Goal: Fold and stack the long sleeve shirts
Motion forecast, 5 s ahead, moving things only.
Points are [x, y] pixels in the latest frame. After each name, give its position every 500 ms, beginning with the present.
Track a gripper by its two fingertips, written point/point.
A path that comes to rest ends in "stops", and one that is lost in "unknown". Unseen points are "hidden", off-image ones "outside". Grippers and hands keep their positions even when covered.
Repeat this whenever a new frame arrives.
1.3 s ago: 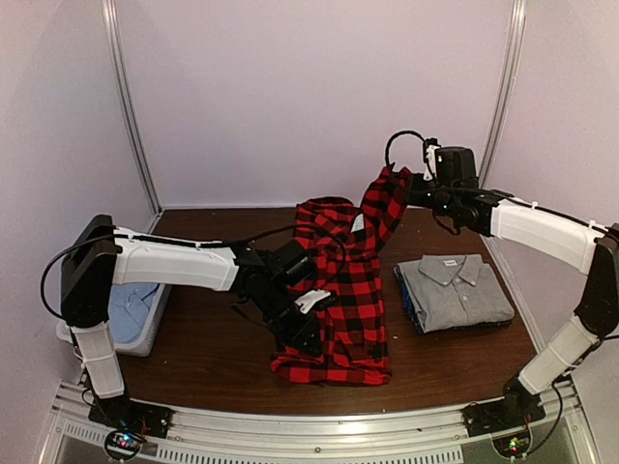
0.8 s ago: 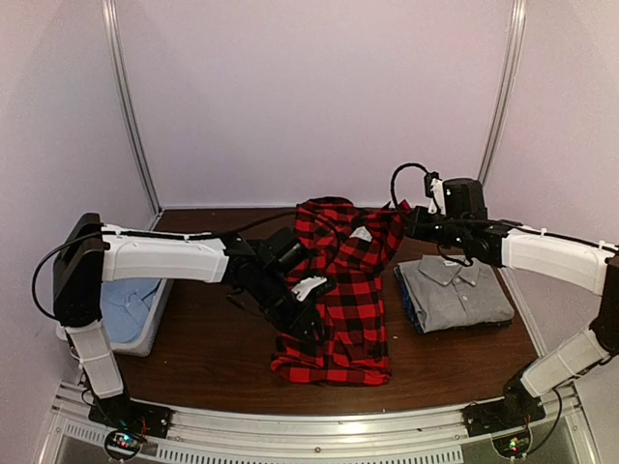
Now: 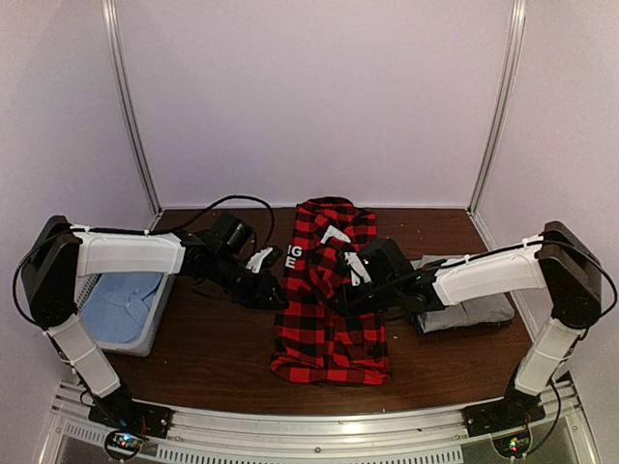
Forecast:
left gripper: [284, 308]/[288, 304] [284, 310]/[288, 306] [283, 312]/[287, 308] [283, 313]/[287, 310] [287, 316]/[291, 312] [295, 327]/[299, 323] [290, 343]/[294, 339] [289, 345]/[293, 340] [290, 346]/[294, 341] [288, 348]/[292, 343] [298, 315]/[302, 310]
right gripper: [329, 302]/[332, 307] [325, 313]/[328, 319] [321, 325]/[325, 331] [317, 336]/[321, 341] [311, 336]/[316, 343] [304, 322]/[312, 333] [313, 253]/[322, 267] [320, 241]/[327, 252] [326, 244]/[334, 252] [329, 234]/[335, 243] [339, 245]/[345, 255]

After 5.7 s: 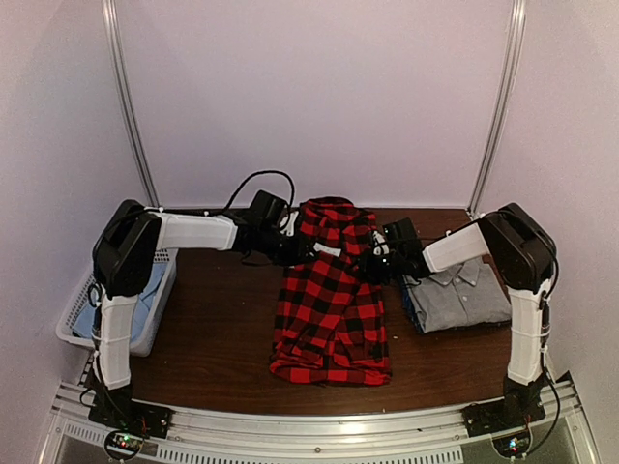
left gripper: [313, 262]/[318, 256] [309, 278]/[314, 271] [300, 277]/[305, 271] [279, 278]/[283, 271] [272, 262]/[277, 256] [279, 238]/[283, 232] [273, 225]/[276, 219] [264, 216]/[267, 212] [250, 253]/[253, 248] [252, 322]/[257, 317] [263, 356]/[270, 350]
right gripper: [355, 265]/[361, 276] [353, 265]/[359, 275] [347, 271]/[351, 279] [335, 272]/[339, 280] [334, 270]/[339, 277] [343, 265]/[348, 273] [348, 264]/[353, 274] [356, 278]/[361, 288] [359, 318]/[364, 326] [361, 342]/[366, 349] [362, 349]/[370, 360]

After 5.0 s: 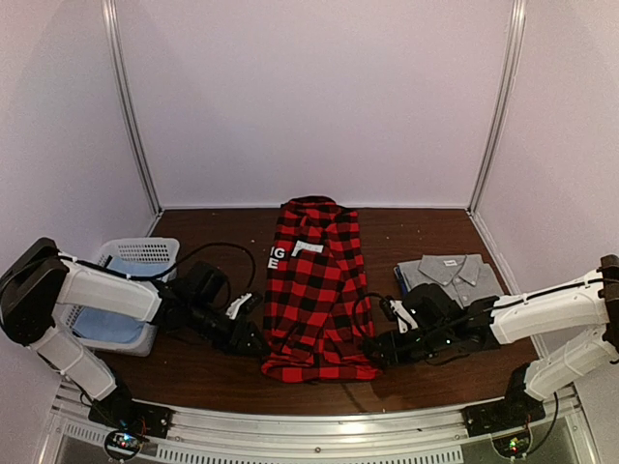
left gripper: [263, 357]/[270, 350] [266, 367]/[273, 361] [267, 370]/[275, 364] [266, 377]/[272, 372] [275, 361]/[280, 357] [265, 367]/[271, 362] [258, 365]/[265, 359] [259, 364]/[266, 358] [264, 376]/[270, 370] [265, 359]/[271, 355] [258, 353]/[267, 345]
right gripper: [362, 349]/[370, 361] [362, 348]/[370, 361] [361, 347]/[370, 362] [361, 348]/[370, 362] [361, 348]/[370, 362] [361, 348]/[370, 362] [361, 348]/[371, 363] [361, 348]/[371, 363] [361, 347]/[370, 363] [361, 345]/[371, 360] [375, 351]/[382, 361]

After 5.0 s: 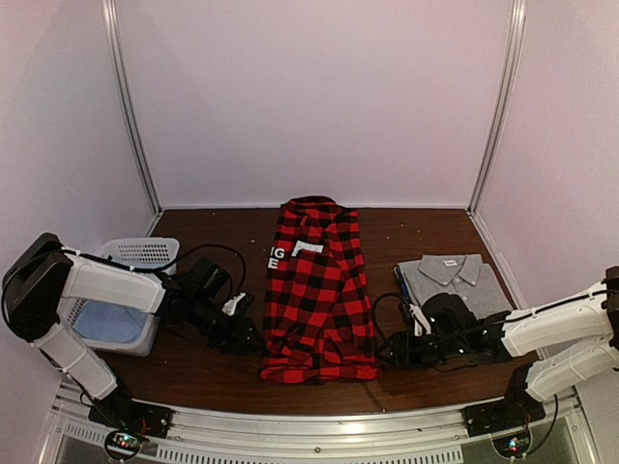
red and black plaid shirt: [318, 293] [318, 293] [318, 293] [318, 294] [314, 295] [312, 287] [314, 268] stops
left gripper: [258, 353]/[267, 345] [260, 354]/[271, 345] [263, 352]/[274, 341] [266, 355]/[271, 350] [262, 352]/[267, 349] [267, 331]/[271, 327] [273, 294]/[276, 290] [273, 289]/[276, 285] [267, 286]/[275, 275] [261, 290]/[271, 276] [260, 306]/[269, 298]
right gripper: [375, 351]/[382, 361] [363, 345]/[374, 359] [361, 344]/[371, 359] [365, 351]/[370, 358] [363, 342]/[367, 348] [357, 310]/[360, 316] [354, 283]/[357, 288] [352, 276]/[355, 281] [354, 266]/[358, 278] [353, 262]/[358, 279] [343, 274]/[348, 290]

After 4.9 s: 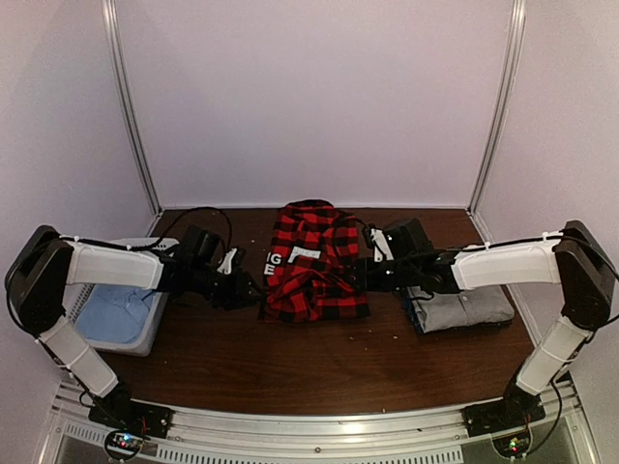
left gripper: [257, 303]/[267, 294] [272, 318]/[277, 311] [285, 270]/[290, 265] [271, 238]/[280, 231] [268, 260]/[275, 253] [274, 271]/[280, 264] [279, 268]/[284, 262] [277, 253]/[283, 247] [280, 254]/[287, 248] [304, 268]/[310, 262] [309, 271]/[315, 267]
right gripper: [347, 269]/[352, 285] [326, 293]/[333, 306] [318, 279]/[324, 290] [324, 248]/[330, 258] [339, 250]/[345, 261] [326, 262]/[332, 272] [316, 263]/[321, 272] [314, 263]/[319, 272] [318, 255]/[323, 263] [332, 233]/[336, 245] [343, 254]/[349, 264]

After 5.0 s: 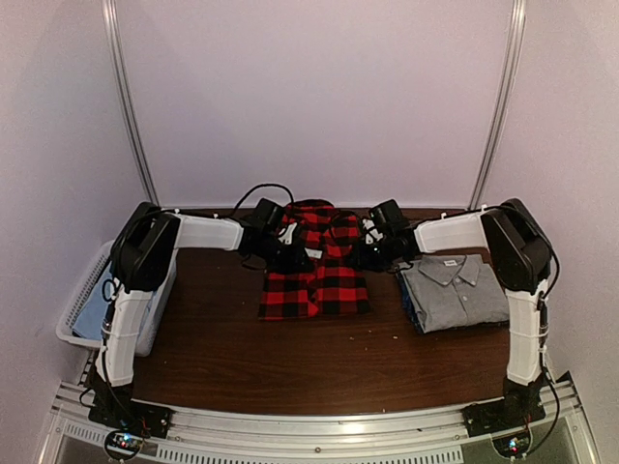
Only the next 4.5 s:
red and black plaid shirt: [314, 263] [314, 263] [314, 263] [314, 263] [314, 263] [314, 263] [315, 265] [316, 277] [315, 291] [317, 272]
left gripper: [309, 272]/[315, 267] [282, 250]/[292, 243] [256, 299]/[263, 293] [252, 316]/[259, 311] [256, 322]/[264, 312] [259, 322]/[267, 314] [262, 322]/[266, 318] [257, 331]/[262, 326] [252, 325]/[257, 321] [267, 259]/[272, 255]
right gripper: [344, 256]/[350, 266] [355, 254]/[360, 265] [357, 299]/[362, 311] [358, 309]/[364, 321] [359, 309]/[365, 322] [359, 309]/[365, 321] [361, 313]/[365, 319] [367, 322]/[371, 328] [368, 322]/[372, 328] [357, 253]/[361, 258]

